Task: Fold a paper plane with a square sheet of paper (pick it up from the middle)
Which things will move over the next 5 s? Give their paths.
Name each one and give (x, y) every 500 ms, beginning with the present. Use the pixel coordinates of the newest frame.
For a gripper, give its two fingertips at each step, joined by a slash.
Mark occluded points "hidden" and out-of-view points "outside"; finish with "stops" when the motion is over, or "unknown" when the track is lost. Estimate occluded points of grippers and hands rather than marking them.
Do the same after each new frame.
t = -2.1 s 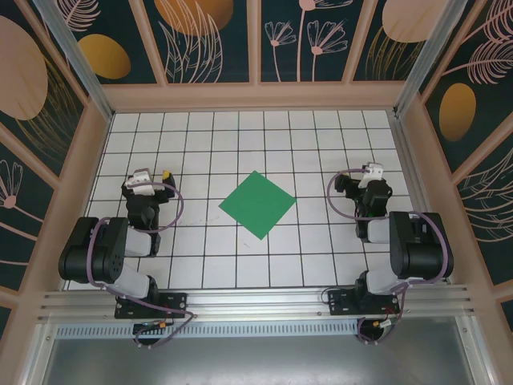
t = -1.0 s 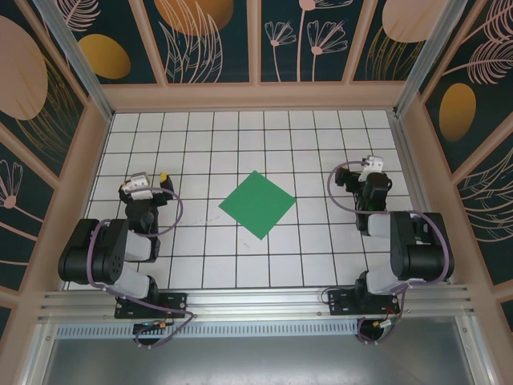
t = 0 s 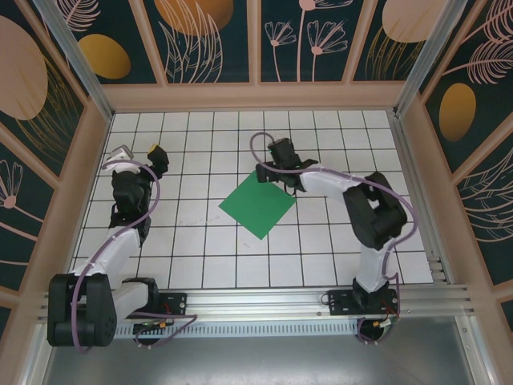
green paper sheet: (257, 205) (259, 203) (291, 198) (292, 198) (292, 198) (285, 195) (273, 189) (265, 186) stops
robot's left gripper: (130, 159)/(155, 147) (133, 161)/(157, 149) (133, 162)/(158, 150) (138, 163)/(162, 152) (140, 164)/(163, 153) (140, 164)/(164, 153) (150, 166)/(172, 156) (188, 174)/(201, 165) (231, 181)/(239, 173) (246, 178)/(248, 173) (250, 176)/(250, 176)
robot's right gripper: (264, 170)/(288, 166) (265, 179)/(287, 172) (307, 179)/(330, 180) (283, 182)/(310, 181) (282, 193)/(307, 190) (282, 194)/(306, 191) (281, 191)/(292, 191) (259, 177)/(265, 179) (265, 176)/(269, 179) stops

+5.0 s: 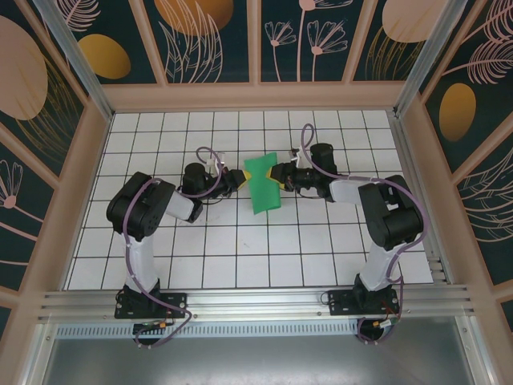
green paper sheet: (263, 184) (269, 192) (273, 194) (281, 195) (286, 196) (291, 198) stops
robot's left gripper: (250, 176)/(250, 176) (255, 180)/(256, 180) (259, 183)/(260, 182) (266, 184)/(267, 184) (276, 181)/(276, 181) (281, 186)/(281, 185) (279, 187)/(282, 185) (266, 177)/(273, 172) (262, 179)/(270, 175) (262, 179)/(270, 176) (268, 179)/(275, 176)
robot's right gripper: (267, 175)/(270, 179) (271, 186)/(276, 191) (272, 188)/(282, 195) (281, 184)/(295, 191) (289, 188)/(306, 194) (292, 193)/(306, 197) (294, 197)/(304, 200) stops

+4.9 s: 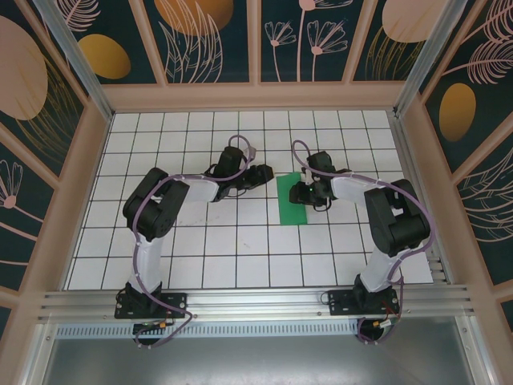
robot's left gripper: (266, 178)/(274, 174) (272, 183)/(279, 179) (271, 182)/(278, 179) (279, 183)/(283, 181) (280, 185)/(283, 184) (280, 186)/(283, 184) stops
robot's right gripper: (293, 200)/(305, 201) (293, 200)/(305, 201) (292, 200)/(305, 201) (292, 200)/(305, 201) (293, 200)/(305, 201) (293, 200)/(305, 202) (293, 201)/(305, 202) (293, 201)/(305, 202) (293, 201)/(305, 202) (291, 198)/(304, 200) (294, 183)/(299, 185)

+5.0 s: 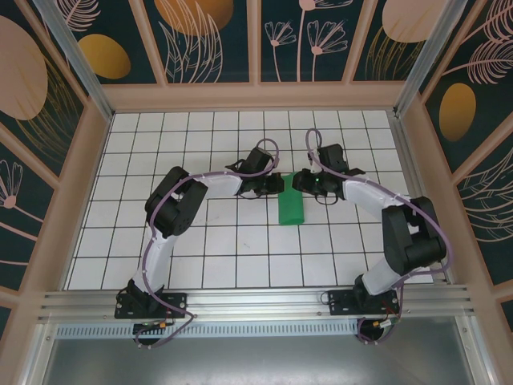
robot's right gripper: (294, 183)/(299, 185) (292, 187)/(295, 188) (299, 192)/(302, 193) (297, 200)/(300, 201) (299, 206)/(302, 207) (300, 215)/(302, 216) (303, 222)/(305, 223) (300, 190)/(303, 191) (298, 183)/(300, 184) (302, 183)/(304, 184) (301, 177)/(303, 178)

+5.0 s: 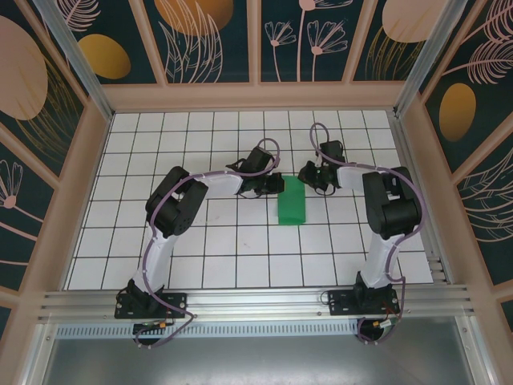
green paper sheet: (292, 200) (292, 200) (292, 199) (292, 199) (292, 199) (291, 198) (284, 197) (279, 195) (277, 194) stops
robot's left gripper: (280, 188)/(281, 188) (280, 188)/(281, 188) (280, 188)/(281, 188) (280, 188)/(281, 188) (280, 188)/(281, 188) (280, 186)/(282, 186) (276, 183)/(282, 183) (263, 182)/(269, 180) (267, 187)/(270, 186) (267, 187)/(270, 187) (267, 192)/(270, 191)
robot's right gripper: (301, 177)/(303, 178) (301, 172)/(303, 173) (298, 205)/(300, 206) (299, 203)/(301, 204) (303, 219)/(306, 220) (300, 200)/(303, 201) (293, 203)/(296, 204) (280, 201)/(283, 202) (280, 197)/(282, 198) (284, 185)/(286, 186) (283, 187)/(286, 188)

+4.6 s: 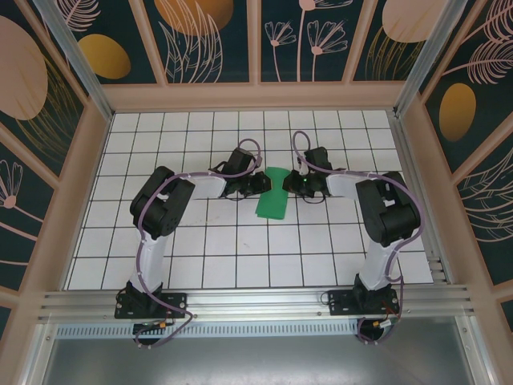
robot's left gripper: (267, 187)/(270, 187) (267, 194)/(270, 194) (276, 206)/(279, 206) (283, 206)/(286, 205) (279, 211)/(281, 211) stops
robot's right gripper: (284, 186)/(287, 187) (283, 188)/(286, 189) (283, 191)/(285, 192) (282, 190)/(285, 191) (282, 189)/(285, 190) (284, 195)/(285, 196) (284, 196)/(286, 197) (285, 194)/(286, 195) (286, 188)/(287, 189) (288, 181)/(289, 181) (292, 172)/(294, 172)

